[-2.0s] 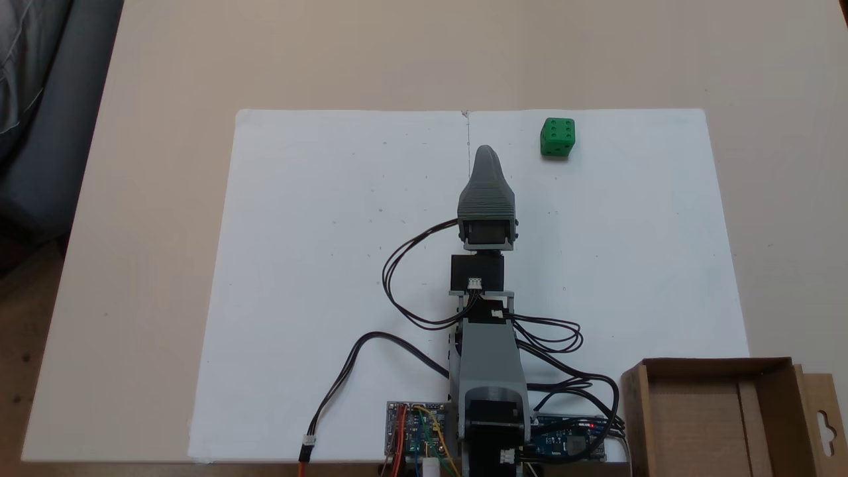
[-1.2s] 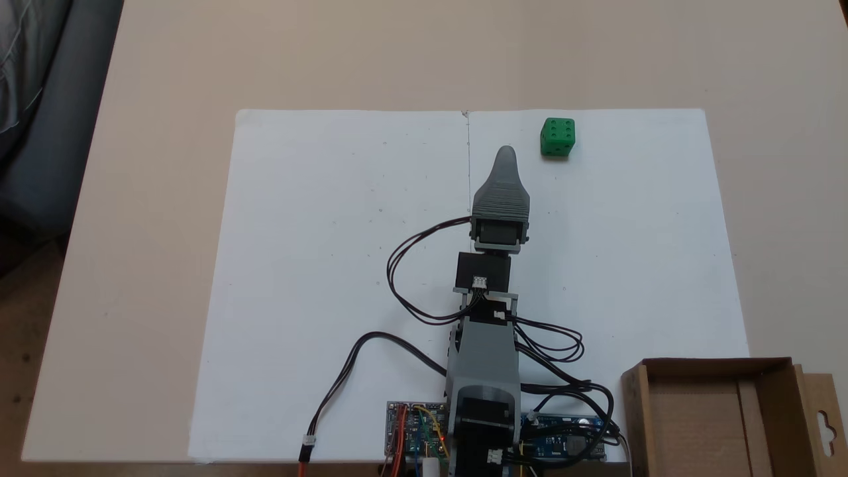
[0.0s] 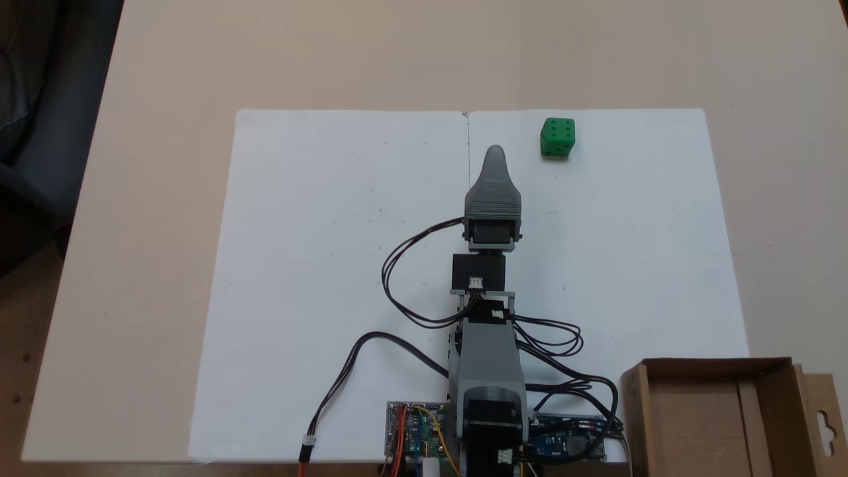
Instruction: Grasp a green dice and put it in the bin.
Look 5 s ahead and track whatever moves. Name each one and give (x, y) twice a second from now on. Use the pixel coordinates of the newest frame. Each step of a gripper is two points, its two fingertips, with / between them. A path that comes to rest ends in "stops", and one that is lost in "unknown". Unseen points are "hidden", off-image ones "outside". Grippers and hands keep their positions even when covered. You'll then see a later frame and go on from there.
grey robot gripper: (496, 147)/(494, 156) (482, 147)/(482, 156) (494, 135)/(493, 146) (507, 124)/(504, 136) (515, 104)/(512, 120) (518, 101)/(515, 120) (520, 102)/(517, 123) (528, 102)/(523, 125) (535, 95)/(530, 122) (550, 95)/(542, 124) (555, 96)/(546, 128)

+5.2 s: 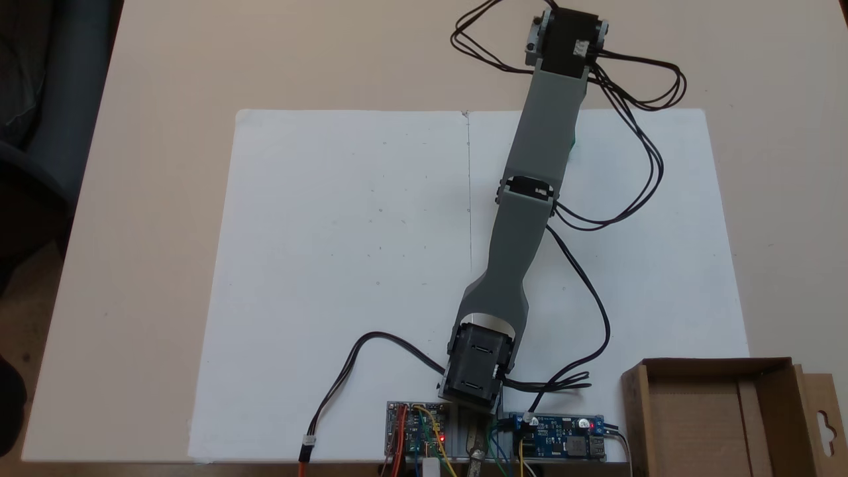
grey robot gripper: (556, 97)/(547, 130) (563, 100)/(552, 134) (569, 103)/(557, 139) (575, 106)/(562, 143) (575, 107)/(561, 145) (573, 109)/(558, 148) (570, 111)/(555, 151) stops

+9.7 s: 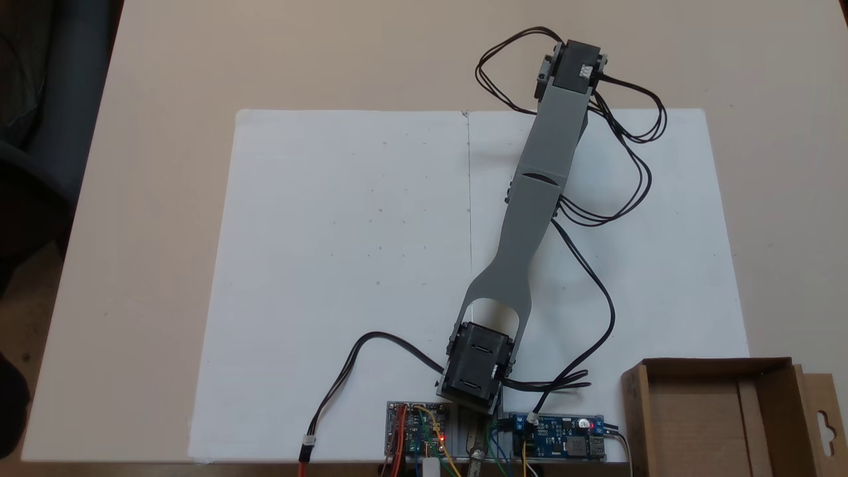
grey robot gripper: (559, 123)/(547, 158) (558, 126)/(549, 155) (562, 128)/(552, 153) (566, 130)/(556, 154) (580, 122)/(570, 146) (627, 121)/(612, 143) (671, 225)/(651, 237) (715, 329)/(691, 331) (754, 417)/(718, 411) (768, 395)/(721, 395) (833, 135)/(790, 172)

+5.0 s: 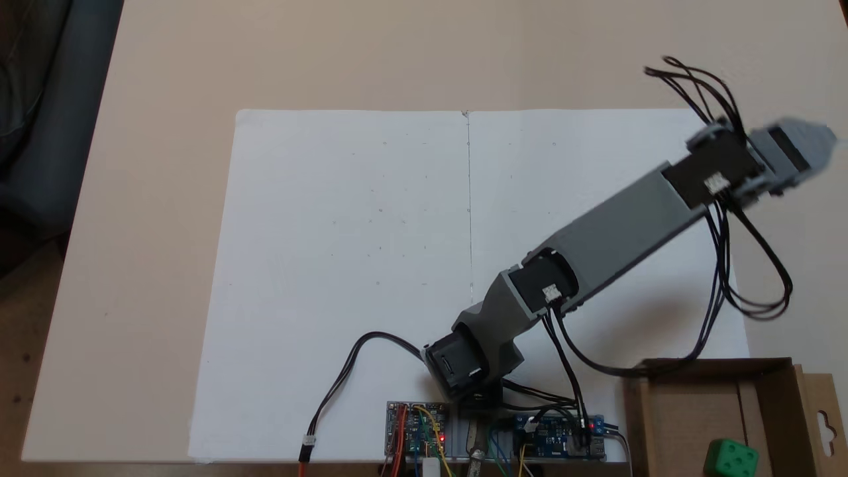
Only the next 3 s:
grey robot gripper: (833, 135)/(790, 172) (629, 8)/(610, 43) (507, 50)/(504, 87) (493, 101)/(494, 127) (493, 150)/(493, 164) (507, 148)/(501, 160) (509, 150)/(493, 156)

